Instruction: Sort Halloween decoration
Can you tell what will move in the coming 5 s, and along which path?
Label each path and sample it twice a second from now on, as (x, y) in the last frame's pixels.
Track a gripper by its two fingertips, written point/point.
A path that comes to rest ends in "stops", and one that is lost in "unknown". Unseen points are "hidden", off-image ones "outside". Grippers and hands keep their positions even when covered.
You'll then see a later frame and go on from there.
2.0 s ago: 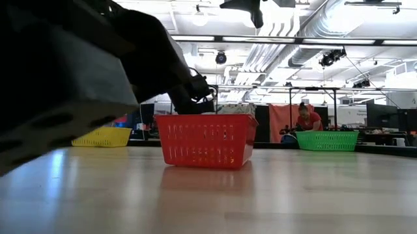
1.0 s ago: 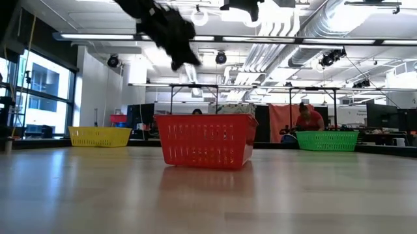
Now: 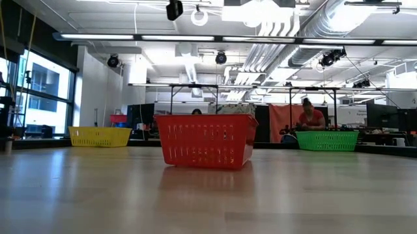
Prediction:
small dark Halloween trinket: hidden (148, 145) (148, 145) (148, 145) (148, 145) (148, 145) (148, 145) (154, 135) (178, 96) hidden hidden
robot's left gripper: outside outside (165, 81)/(166, 80) (150, 131)/(156, 130) (145, 142)/(152, 142) (143, 146)/(150, 147) (144, 149)/(146, 149) (151, 138)/(152, 138) (186, 80)/(187, 79) outside outside
robot's right gripper: outside outside (230, 6)/(235, 10) (229, 8)/(236, 15) (228, 10)/(236, 17) (228, 10)/(236, 18) (228, 10)/(236, 18) (228, 10)/(236, 18) (227, 7)/(234, 15) outside outside

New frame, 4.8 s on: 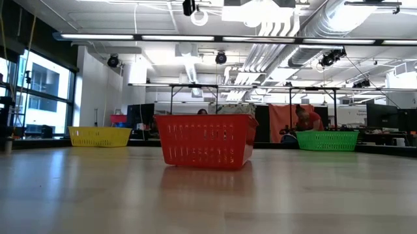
robot's left gripper: outside outside outside outside outside outside outside outside outside (186, 2)/outside (186, 3)/outside
robot's right gripper: outside outside outside outside outside outside outside outside (245, 13)/(248, 11) (301, 77)/(305, 76) (317, 115)/(321, 114)

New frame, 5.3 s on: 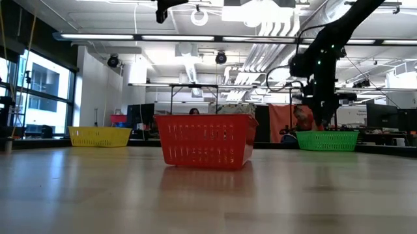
robot's left gripper: (188, 1)/outside outside outside (184, 16)/(186, 8) (182, 42)/(184, 33) (172, 47)/(174, 37) (159, 17)/(159, 6) (158, 14)/(158, 3) stops
robot's right gripper: (319, 126)/(324, 125) (319, 137)/(325, 137) (312, 135)/(325, 134) (260, 51)/(266, 60) (236, 19)/(239, 28) (230, 28)/(236, 37) (221, 98)/(232, 104) (208, 129)/(219, 132) (208, 143)/(220, 147) (203, 142)/(213, 145) (207, 144)/(208, 145)

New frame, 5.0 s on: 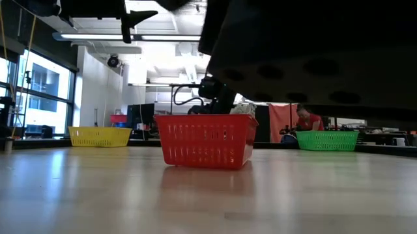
robot's right gripper: (207, 144)/(208, 145) (216, 147)/(216, 147) (213, 135)/(213, 135) (214, 138)/(222, 140) (210, 148)/(219, 149) (209, 148)/(219, 149) (211, 148)/(219, 149) (216, 148)/(218, 148) (218, 146)/(219, 146) (216, 127)/(216, 127) (224, 104)/(224, 104)

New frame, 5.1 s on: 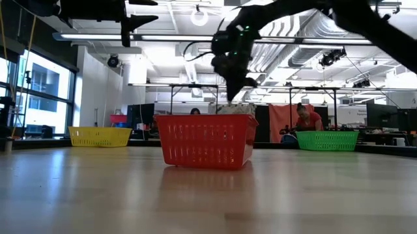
tiny Halloween decoration: (229, 103) (296, 112) (317, 120) hidden hidden hidden hidden hidden hidden hidden hidden
robot's left gripper: (159, 17)/(159, 6) (159, 20)/(159, 8) (159, 20)/(159, 8) (159, 20)/(159, 9) (159, 20)/(159, 9) (159, 20)/(159, 9) (161, 13)/(161, 3) outside outside outside (107, 12)/(107, 12)
robot's right gripper: (229, 101)/(229, 101) (299, 112)/(299, 112) (316, 118)/(316, 118) (316, 118)/(316, 118) (308, 122)/(308, 122) (269, 20)/(269, 20) outside outside outside outside outside

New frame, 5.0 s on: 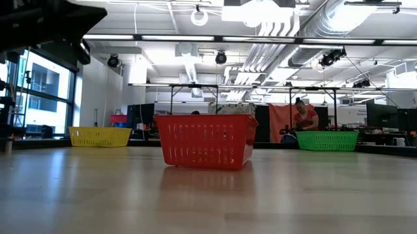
robot's left gripper: (107, 12)/(107, 12) (110, 34)/(110, 34) (110, 34)/(110, 34) (110, 34)/(110, 34) (110, 34)/(110, 34) (110, 34)/(110, 34) (110, 34)/(110, 34) (110, 34)/(110, 34) (110, 34)/(110, 34) (110, 34)/(110, 34) (109, 30)/(109, 30)
robot's right gripper: outside outside outside outside outside (333, 16)/(333, 16) (331, 34)/(331, 34) (331, 43)/(331, 43) (329, 56)/(329, 56) (332, 75)/(332, 76) (336, 46)/(336, 46)

